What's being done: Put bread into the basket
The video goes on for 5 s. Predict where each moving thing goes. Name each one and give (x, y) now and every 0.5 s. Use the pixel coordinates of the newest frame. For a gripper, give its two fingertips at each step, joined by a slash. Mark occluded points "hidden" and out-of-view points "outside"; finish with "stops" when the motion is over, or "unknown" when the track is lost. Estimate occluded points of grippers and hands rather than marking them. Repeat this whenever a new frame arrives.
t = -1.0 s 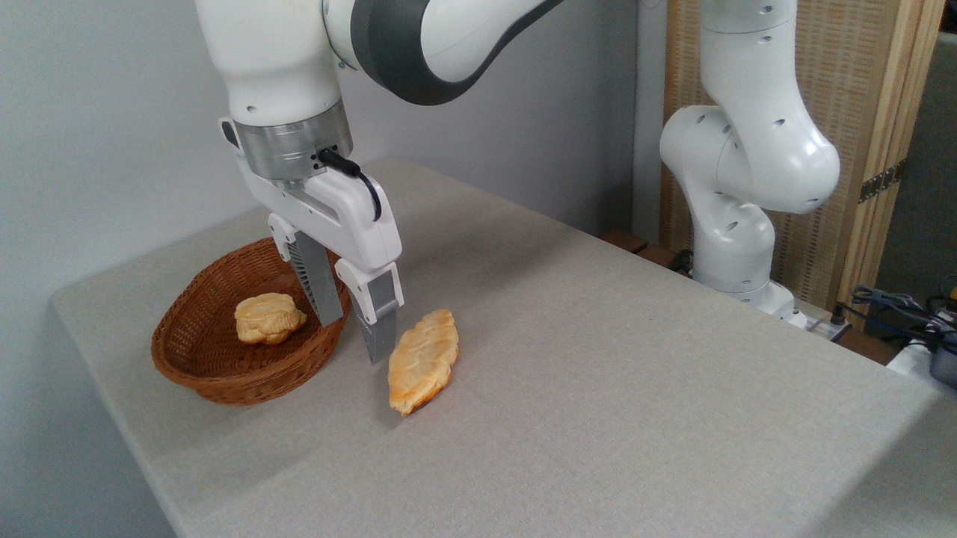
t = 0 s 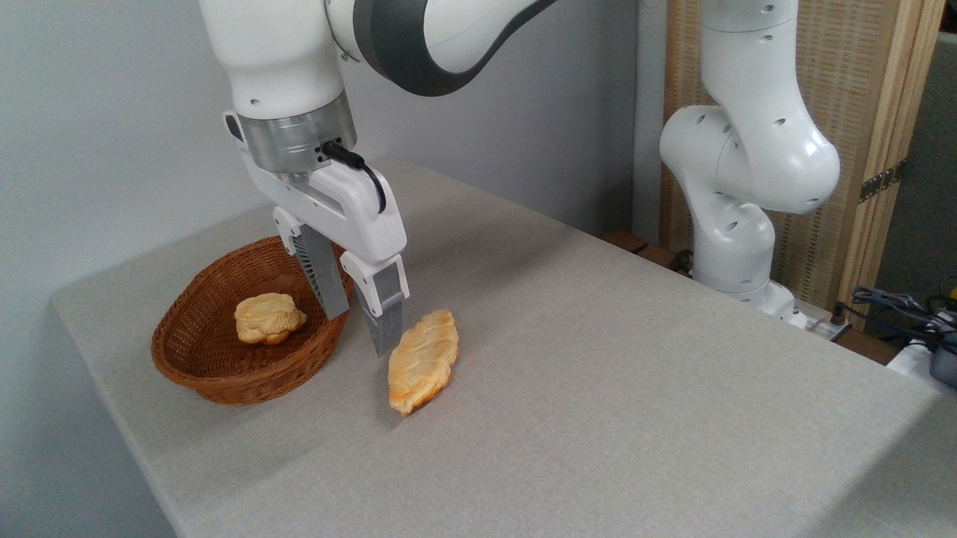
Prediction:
long golden pastry bread: (423, 360) (423, 360) (423, 360) (423, 360) (423, 360) (421, 359) (417, 354) (417, 350) (410, 330) (295, 250) (260, 275)
white robot gripper with grey fingers: (338, 314)/(386, 351) (341, 312)/(388, 350) (343, 310)/(391, 348) (351, 312)/(399, 350) (377, 333)/(425, 367) (396, 352)/(446, 379) (394, 352)/(446, 381) (401, 351)/(433, 371) (393, 329)/(425, 348) (280, 244)/(309, 265) (247, 269)/(275, 290)

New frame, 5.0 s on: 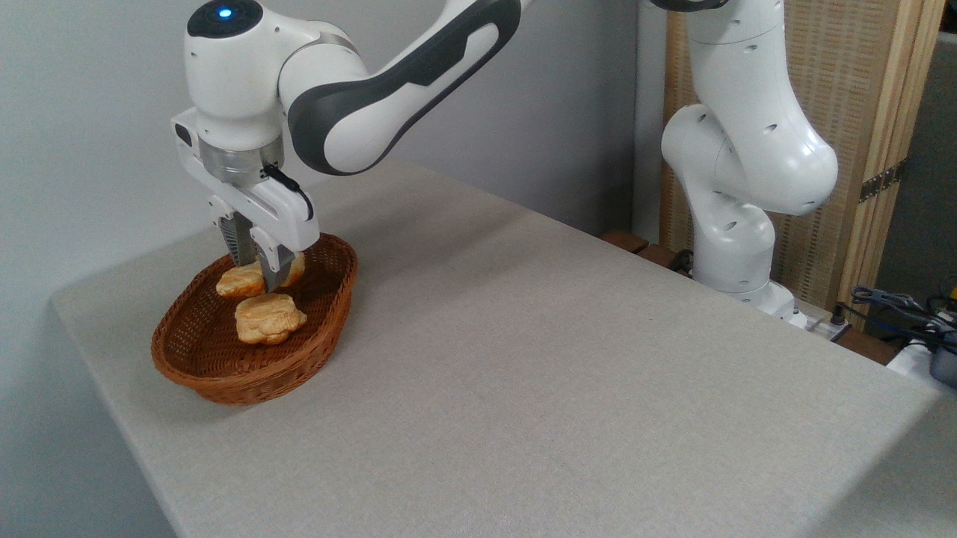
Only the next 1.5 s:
white robot gripper with grey fingers: (247, 269)/(275, 290) (249, 259)/(293, 284) (259, 259)/(313, 289) (298, 297)/(347, 335)

